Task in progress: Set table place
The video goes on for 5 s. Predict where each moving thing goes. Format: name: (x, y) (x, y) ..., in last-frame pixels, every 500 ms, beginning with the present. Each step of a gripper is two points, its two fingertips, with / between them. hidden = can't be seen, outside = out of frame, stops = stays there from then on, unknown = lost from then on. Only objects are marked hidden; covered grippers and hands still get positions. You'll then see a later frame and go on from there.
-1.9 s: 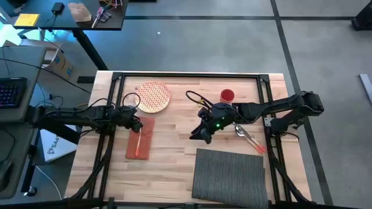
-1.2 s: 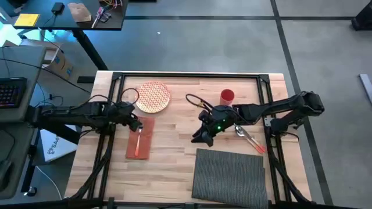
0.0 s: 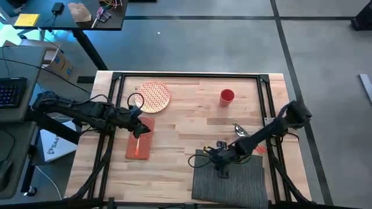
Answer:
dark gray ribbed placemat: (230, 178) (226, 174) (224, 171) (224, 171) (224, 171) (219, 167) (209, 160) (205, 161) (204, 170) (198, 163) (191, 156)
left gripper: (137, 138)/(151, 131) (138, 138)/(152, 130) (139, 138)/(152, 130) (138, 138)/(152, 130) (138, 138)/(152, 130) (138, 138)/(152, 130) (137, 139)/(154, 130) (136, 141)/(158, 128) (141, 142)/(162, 128) (153, 146)/(168, 135) (164, 150)/(174, 141)
right gripper: (219, 177)/(228, 178) (213, 175)/(222, 176) (221, 171)/(231, 174) (238, 180)/(249, 186) (248, 196)/(258, 203) (245, 197)/(251, 201) (234, 188)/(243, 196) (220, 169)/(231, 178) (211, 149)/(214, 151) (218, 157)/(225, 160) (225, 165)/(236, 168)

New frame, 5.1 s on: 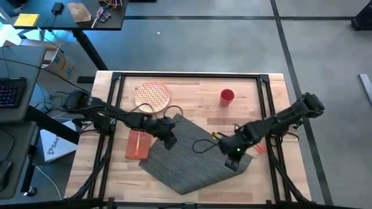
dark gray ribbed placemat: (191, 156) (189, 147) (176, 145) (176, 146) (178, 147) (180, 148) (182, 150) (187, 147) stops
folded red napkin: (140, 138) (139, 138) (128, 136) (127, 136) (127, 136) (127, 136) (127, 136) (127, 136) (127, 136) (130, 137) (142, 138)
red-handled fork: (139, 140) (139, 140) (127, 136) (126, 136) (126, 136) (126, 136) (126, 136) (126, 136) (126, 136) (130, 137) (141, 138)
left gripper: (168, 149)/(176, 141) (170, 134)/(176, 134) (158, 133)/(163, 134) (157, 134)/(162, 134) (158, 135)/(162, 135) (159, 137)/(164, 138) (159, 145)/(163, 146) (157, 150)/(162, 151) (148, 148)/(153, 150) (142, 147)/(146, 149) (150, 147)/(154, 148)
right gripper: (226, 166)/(236, 170) (224, 172)/(232, 178) (215, 161)/(220, 168) (213, 160)/(216, 164) (214, 152)/(216, 156) (218, 141)/(220, 147) (213, 148)/(217, 154) (211, 148)/(215, 154) (211, 144)/(216, 151) (209, 144)/(214, 151) (206, 143)/(210, 150)

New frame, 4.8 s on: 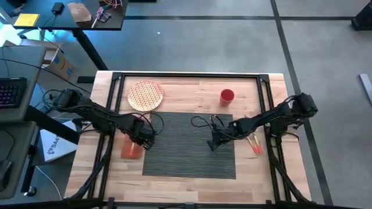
folded red napkin: (135, 138) (149, 138) (153, 140) stops
red-handled fork: (135, 138) (147, 139) (151, 140) stops
red-handled spoon: (248, 137) (248, 137) (248, 137) (245, 138) (234, 140) (223, 143) (216, 144) (214, 145) (211, 145) stops
left gripper: (145, 147)/(149, 149) (156, 146)/(160, 148) (157, 147)/(162, 148) (154, 145)/(159, 146) (154, 146)/(161, 144) (154, 147)/(163, 141) (153, 145)/(164, 137) (151, 141)/(166, 132) (149, 137)/(168, 128) stops
right gripper: (208, 143)/(212, 151) (204, 142)/(208, 149) (210, 142)/(214, 149) (230, 140)/(233, 145) (223, 140)/(228, 143) (217, 139)/(222, 142) (218, 139)/(224, 140) (223, 138)/(230, 139) (228, 138)/(236, 138) (235, 137)/(245, 138) (237, 137)/(247, 137)

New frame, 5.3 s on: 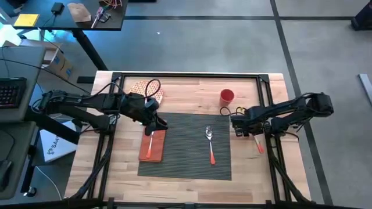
red-handled knife: (254, 135) (243, 142) (239, 145) (240, 146) (241, 148) (239, 147) (239, 149) (228, 148) (222, 147) (218, 147) (219, 146)
left gripper: (147, 135)/(168, 128) (148, 134)/(169, 126) (148, 134)/(170, 126) (150, 132)/(171, 123) (153, 123)/(174, 114) (155, 117)/(175, 108) (154, 117)/(176, 108) (152, 119)/(175, 110) (151, 121)/(175, 113) (149, 123)/(174, 115) (150, 121)/(174, 111)
right gripper: (238, 136)/(248, 136) (242, 137)/(252, 138) (237, 144)/(244, 148) (236, 153)/(241, 158) (239, 156)/(242, 161) (238, 157)/(242, 161) (238, 158)/(241, 162) (227, 151)/(229, 153) (220, 147)/(223, 150) (215, 144)/(219, 149) (213, 134)/(219, 140)

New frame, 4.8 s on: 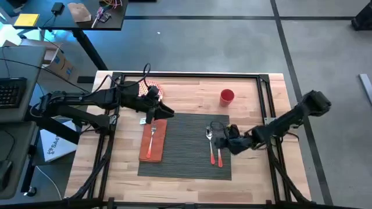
red plastic cup: (227, 98) (227, 98) (227, 98) (226, 106) (226, 120) stops
left gripper: (148, 123)/(174, 115) (151, 120)/(174, 110) (151, 120)/(175, 110) (151, 120)/(175, 110) (151, 121)/(174, 111) (150, 124)/(168, 117) (149, 126)/(160, 123) (138, 119)/(145, 117) (138, 111)/(145, 107) (141, 106)/(145, 101) (141, 101)/(145, 97)
right gripper: (214, 142)/(218, 148) (215, 112)/(220, 119) (214, 101)/(220, 107) (211, 111)/(217, 117) (208, 125)/(214, 131) (205, 121)/(211, 127) (203, 115)/(210, 121) (205, 93)/(213, 99) (208, 93)/(218, 97) (209, 91)/(219, 96) (207, 92)/(217, 98)

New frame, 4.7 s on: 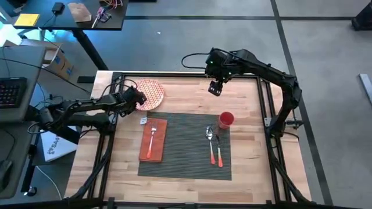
red and white patterned plate: (146, 95) (148, 92) (155, 90) (170, 99) (183, 124) (187, 141) (185, 146) stops
left gripper: (142, 104)/(146, 99) (140, 100)/(144, 96) (142, 96)/(146, 92) (154, 99)/(157, 97) (169, 114)/(172, 112) (175, 129)/(179, 127) (171, 133)/(178, 130) (168, 126)/(177, 122) (164, 118)/(177, 113) (157, 110)/(169, 102) (152, 103)/(165, 94)
right gripper: (209, 91)/(219, 96) (206, 93)/(215, 99) (204, 96)/(213, 102) (206, 92)/(214, 99) (209, 81)/(217, 91) (208, 82)/(217, 92) (209, 82)/(218, 91) (211, 81)/(224, 90) (213, 81)/(231, 88) (230, 88)/(237, 94) (243, 94)/(244, 98)

